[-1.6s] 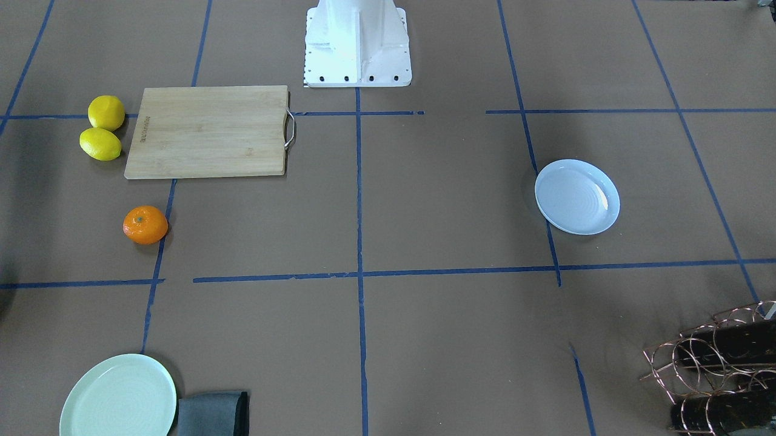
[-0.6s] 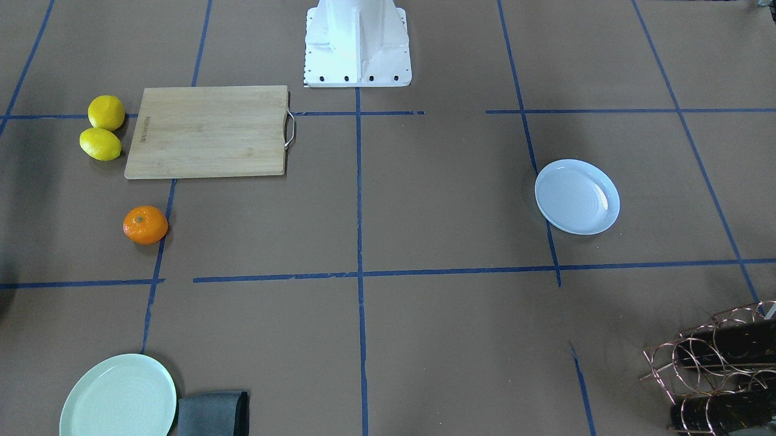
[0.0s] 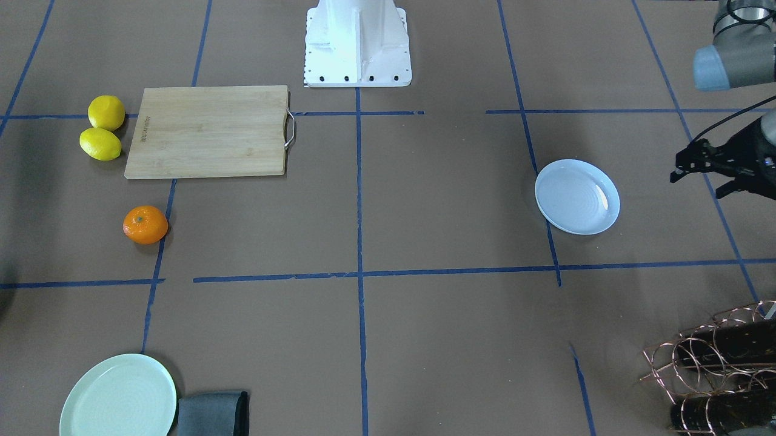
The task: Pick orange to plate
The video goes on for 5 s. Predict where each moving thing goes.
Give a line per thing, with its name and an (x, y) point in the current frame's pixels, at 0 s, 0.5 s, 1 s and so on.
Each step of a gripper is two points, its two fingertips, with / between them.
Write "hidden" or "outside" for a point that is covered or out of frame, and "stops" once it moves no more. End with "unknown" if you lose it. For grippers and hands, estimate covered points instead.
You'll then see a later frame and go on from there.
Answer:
light blue plate: (577, 196) (577, 196) (577, 196) (573, 196) (545, 198) (517, 199) (480, 200) (418, 201) (356, 202) stops
robot's left gripper: (717, 195)/(674, 180) (660, 198)/(621, 190) (638, 200)/(603, 193) (628, 200)/(597, 193) (615, 200)/(599, 196) (586, 200)/(585, 200) (503, 195)/(502, 195) (408, 194)/(407, 194) (397, 196)/(396, 196) (399, 194)/(389, 193) (406, 184)/(374, 179)
robot's right gripper: outside outside outside outside outside outside outside outside outside outside (44, 207)/outside

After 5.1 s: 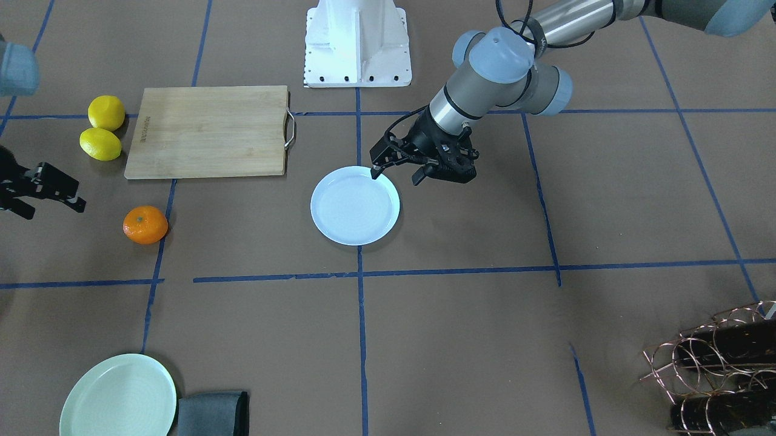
orange fruit: (145, 224) (145, 224) (145, 224) (145, 224) (145, 224) (148, 223) (163, 219) (178, 215) (215, 205) (295, 190) (330, 190)
robot's left gripper: (410, 182)/(374, 176) (414, 181)/(376, 175) (415, 182)/(378, 175) (417, 182)/(379, 176) (417, 182)/(380, 176) (418, 182)/(380, 176) (418, 182)/(381, 176) (416, 177)/(378, 169) (431, 145)/(394, 131) (447, 138)/(410, 123) (448, 140)/(411, 125)
robot's right gripper: (78, 208)/(31, 215) (148, 218)/(101, 219) (166, 218)/(121, 218) (172, 221)/(126, 220) (168, 224)/(123, 223) (167, 227)/(122, 224) (167, 227)/(126, 225) (181, 223)/(143, 223) (235, 207)/(199, 207) (317, 190)/(283, 190) (361, 191)/(328, 190)

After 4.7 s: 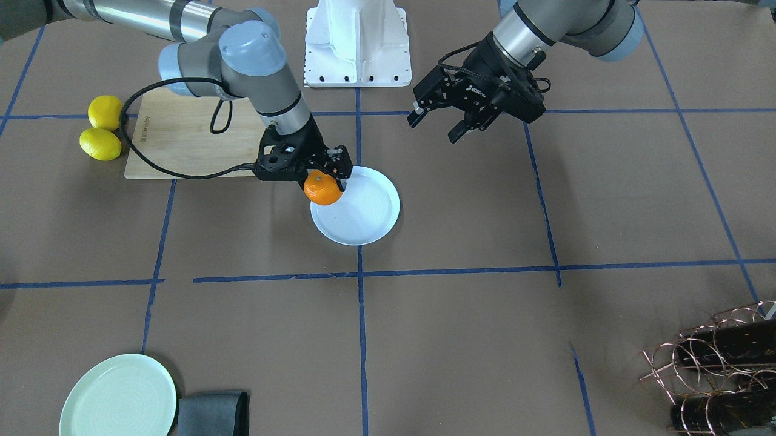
orange fruit: (323, 187) (335, 193) (348, 200) (358, 203) stops
robot's left gripper: (448, 139)/(411, 124) (448, 140)/(411, 125) (448, 140)/(411, 125) (448, 140)/(411, 125) (450, 141)/(413, 126) (483, 155)/(445, 141) (620, 192)/(577, 173) outside/(740, 173) outside outside outside/(773, 138)
robot's right gripper: (342, 189)/(308, 188) (367, 194)/(334, 193) (370, 206)/(337, 203) (372, 201)/(338, 199) (365, 180)/(323, 181) (278, 173)/(236, 174) (95, 204)/(50, 207) outside outside outside outside

